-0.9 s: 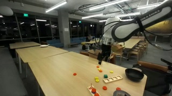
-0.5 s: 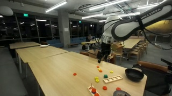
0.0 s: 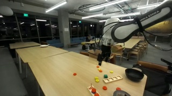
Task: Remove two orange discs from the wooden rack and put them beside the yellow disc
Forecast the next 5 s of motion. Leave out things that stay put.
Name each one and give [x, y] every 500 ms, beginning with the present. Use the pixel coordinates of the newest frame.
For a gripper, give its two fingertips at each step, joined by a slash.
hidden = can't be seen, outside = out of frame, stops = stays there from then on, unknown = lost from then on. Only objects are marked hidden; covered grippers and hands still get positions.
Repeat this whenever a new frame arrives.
gripper: [106, 62]/[100, 65] [110, 72]/[103, 77] [111, 82]/[103, 88] [107, 87]/[99, 92] [104, 93]/outside [105, 94]/outside [105, 95]/outside outside [106, 95]/outside outside outside

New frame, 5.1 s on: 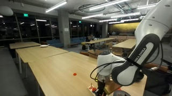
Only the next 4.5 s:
orange disc: hidden [100, 90] [99, 84] [98, 81] [96, 81] stops
orange disc: hidden [100, 92] [99, 85] [98, 82] [96, 83] stops
gripper: outside [102, 93]/[98, 95] [101, 85]/[97, 86] [100, 82]/[97, 83] [98, 83]/[94, 84] [100, 82]/[93, 84] [100, 75]/[92, 77] [105, 62]/[98, 66] [111, 54]/[107, 57] [117, 52]/[114, 55]

